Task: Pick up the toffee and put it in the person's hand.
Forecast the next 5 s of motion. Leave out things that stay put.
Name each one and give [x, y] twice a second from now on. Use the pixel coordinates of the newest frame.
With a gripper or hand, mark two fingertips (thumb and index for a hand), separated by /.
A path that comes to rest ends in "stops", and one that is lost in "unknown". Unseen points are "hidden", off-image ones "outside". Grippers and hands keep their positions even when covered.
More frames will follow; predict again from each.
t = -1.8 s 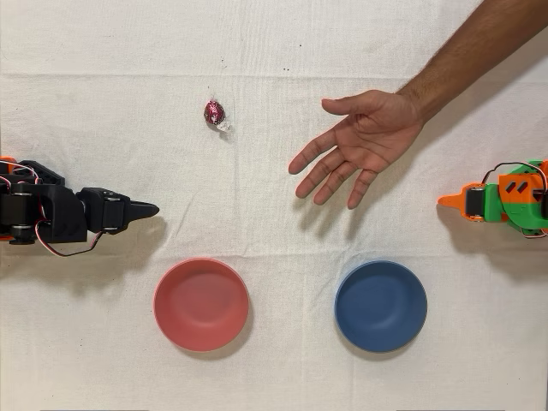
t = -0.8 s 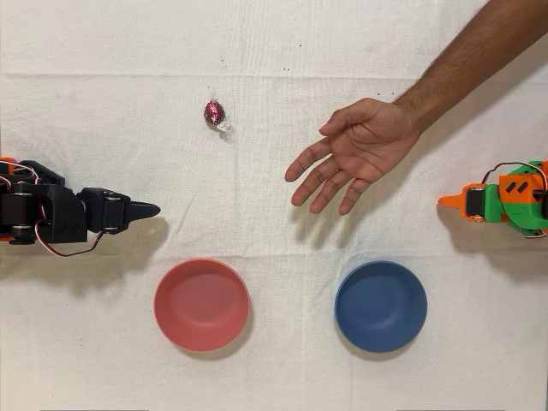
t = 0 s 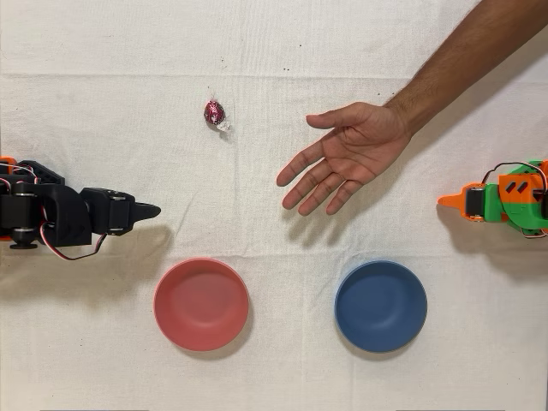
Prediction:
red wrapped toffee: [216, 114] [216, 114] [216, 114] [216, 114] [216, 114] [216, 114] [216, 114] [216, 113] [216, 112] [228, 113] [256, 120]
person's hand: [308, 120]/[278, 183] [311, 117]/[280, 181] [314, 111]/[280, 177] [317, 112]/[283, 179] [322, 118]/[287, 184] [324, 117]/[288, 183] [326, 119]/[289, 186] [328, 123]/[291, 190] [327, 125]/[291, 192] [324, 122]/[289, 189] [320, 118]/[288, 189]
gripper: [157, 208]/[158, 208] [160, 202]/[179, 206] [169, 172]/[199, 168] [194, 155]/[227, 147] [201, 127]/[232, 115] [199, 122]/[229, 109] [205, 120]/[233, 108] [205, 122]/[224, 112] [207, 121]/[220, 113] [220, 117]/[232, 110] [260, 124]/[272, 119]

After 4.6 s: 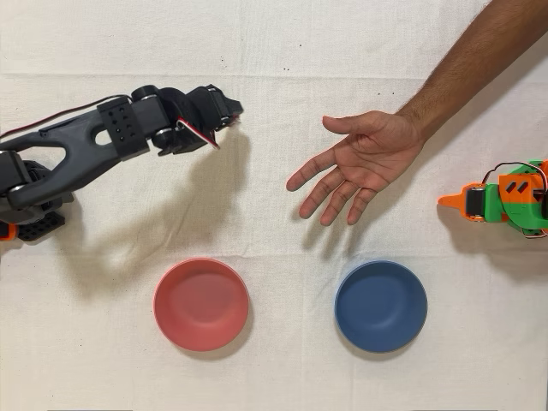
red wrapped toffee: [230, 114] [263, 122] [296, 129] [321, 152] [333, 159] [337, 160] [339, 158] [394, 117] [529, 10] hidden hidden
person's hand: [324, 121]/[289, 188] [319, 117]/[287, 189] [314, 113]/[286, 189] [312, 110]/[284, 186] [312, 108]/[285, 184] [311, 107]/[285, 183] [310, 105]/[287, 182] [369, 74]/[345, 137] [516, 0]/[492, 33] outside outside
gripper: [226, 118]/[238, 111] [266, 126]/[278, 121] [302, 132]/[313, 127] [328, 154]/[338, 150] [341, 164]/[351, 160] [342, 165]/[352, 160] [342, 166]/[355, 160] [337, 171]/[356, 164] [304, 192]/[309, 192] [223, 203]/[223, 203] [181, 207]/[181, 207]

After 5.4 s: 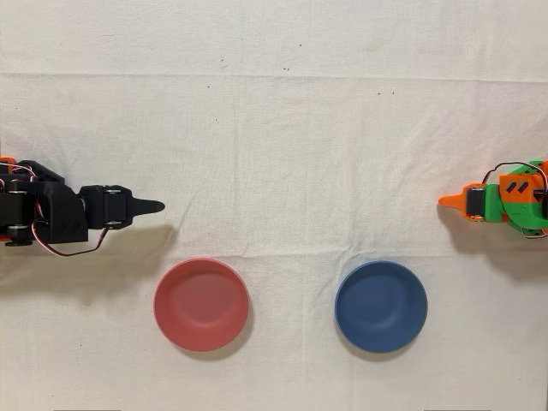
gripper: [164, 205]/[164, 205] [156, 204]/[156, 204] stops

